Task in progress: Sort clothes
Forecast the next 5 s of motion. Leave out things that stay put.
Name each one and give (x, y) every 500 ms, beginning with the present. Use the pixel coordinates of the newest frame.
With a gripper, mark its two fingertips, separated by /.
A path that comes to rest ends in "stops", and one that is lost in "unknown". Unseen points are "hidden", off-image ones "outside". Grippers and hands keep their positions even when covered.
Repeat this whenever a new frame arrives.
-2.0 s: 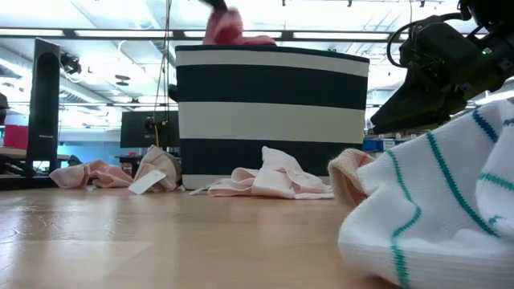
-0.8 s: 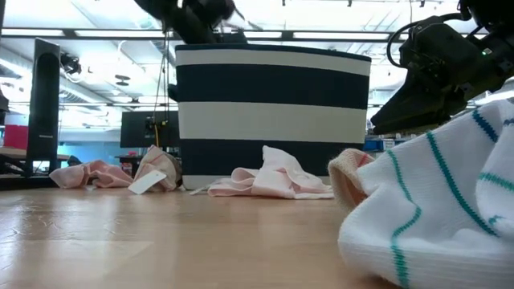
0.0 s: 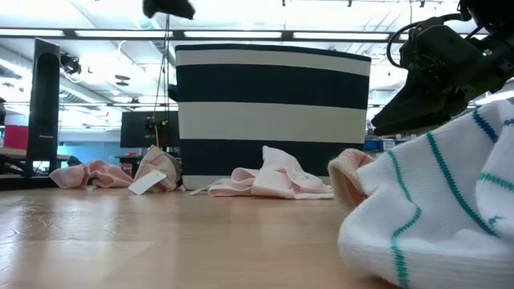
robot's left gripper: (190, 21)/(192, 17) (143, 71)/(147, 69) (108, 129)/(115, 129) (86, 152)/(94, 153) (95, 155)/(105, 154) (86, 160)/(100, 160) (78, 183)/(90, 183) (114, 155)/(114, 155) (119, 138)/(121, 138) (112, 151)/(123, 153) (94, 181)/(107, 186)

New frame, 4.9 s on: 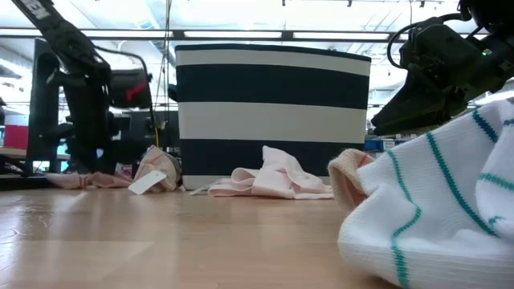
pink sock: (91, 180) (96, 176) (102, 165) (110, 149) (126, 118) (168, 64) (221, 26) (241, 72) hidden hidden hidden
robot's left gripper: (97, 176)/(109, 179) (109, 186)/(109, 186) (119, 153)/(119, 153) (126, 130)/(126, 130) (141, 86)/(141, 86) (167, 26)/(167, 26) (219, 6)/(219, 6) (243, 48)/(246, 47) (227, 33)/(231, 31) (191, 20)/(194, 18) (146, 37)/(148, 33)

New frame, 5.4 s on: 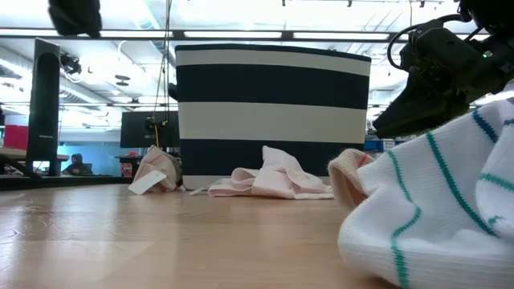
long pink garment with tag: hidden hidden hidden hidden (4, 181) (27, 132) (108, 83) (173, 39) (224, 17) (257, 44) hidden
robot's left gripper: (99, 40)/(97, 30) outside outside outside outside (42, 83)/(42, 83) outside outside outside (258, 31)/(258, 31) (277, 127)/(279, 127)

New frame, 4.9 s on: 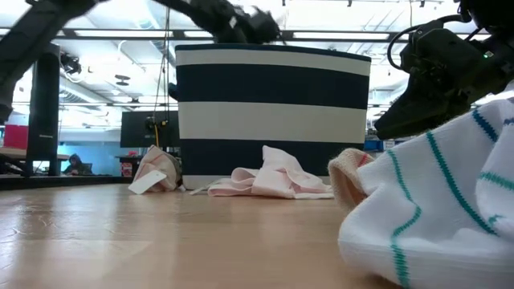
bundled pink garment with tag: (157, 170) (156, 170) (154, 171) (154, 171) (154, 171) (154, 171) (154, 173) (164, 167) (191, 114) (220, 26) hidden
robot's left gripper: (277, 116)/(278, 116) (274, 131)/(279, 130) (259, 60)/(262, 57) (201, 41)/(203, 38) (149, 74)/(151, 69) (145, 135)/(148, 133) (144, 166)/(146, 164) (155, 163)/(155, 163) (182, 99)/(182, 99) (225, 12)/(225, 12) (248, 46)/(249, 46)

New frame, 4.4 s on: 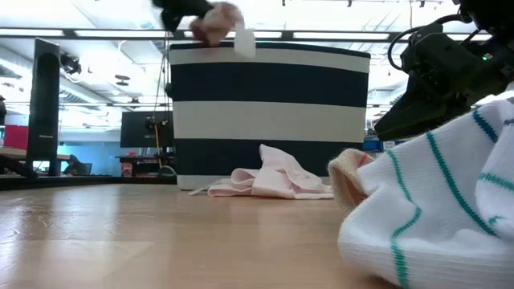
pale pink garment: (271, 177) (271, 177) (271, 177) (271, 177) (271, 177) (271, 177) (271, 177) (271, 177) (259, 177) (287, 125) (299, 67)
robot's left gripper: (216, 16)/(216, 16) (247, 35)/(247, 34) (245, 62)/(248, 60) (212, 43)/(215, 40) (153, 46)/(152, 41) (130, 96)/(124, 90) (136, 119)/(131, 116) (137, 119)/(132, 117) (138, 118)/(133, 116) stops
robot's right gripper: (375, 130)/(378, 138) (375, 130)/(378, 138) (375, 130)/(378, 138) (376, 130)/(378, 138) (375, 130)/(379, 138) (374, 129)/(377, 138) (349, 137)/(352, 141) (300, 166)/(307, 165) (267, 193)/(276, 192) (289, 127)/(289, 127) (309, 37)/(309, 37)

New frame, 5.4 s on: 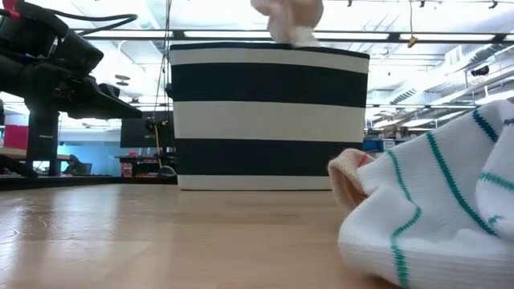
pale pink garment: (290, 13) (292, 37) hidden hidden hidden hidden hidden hidden hidden hidden hidden
peach sock with red stripe: (371, 181) (371, 181) (371, 181) (371, 181) (371, 181) (371, 181) (371, 182) (371, 182) (372, 177) (355, 118) (329, 43)
robot's left gripper: (140, 116)/(136, 115) (140, 115)/(136, 115) (140, 115)/(136, 115) (141, 115)/(136, 114) (142, 104)/(137, 102) (145, 105)/(142, 103) stops
robot's right gripper: outside (292, 20)/(294, 21) (280, 43)/(289, 44) (302, 6)/(312, 13) (342, 6)/(348, 17) (376, 52)/(375, 67) (377, 75)/(368, 95) (380, 113)/(364, 133) (412, 214)/(392, 214) (380, 99)/(380, 99) (287, 8)/(287, 9)

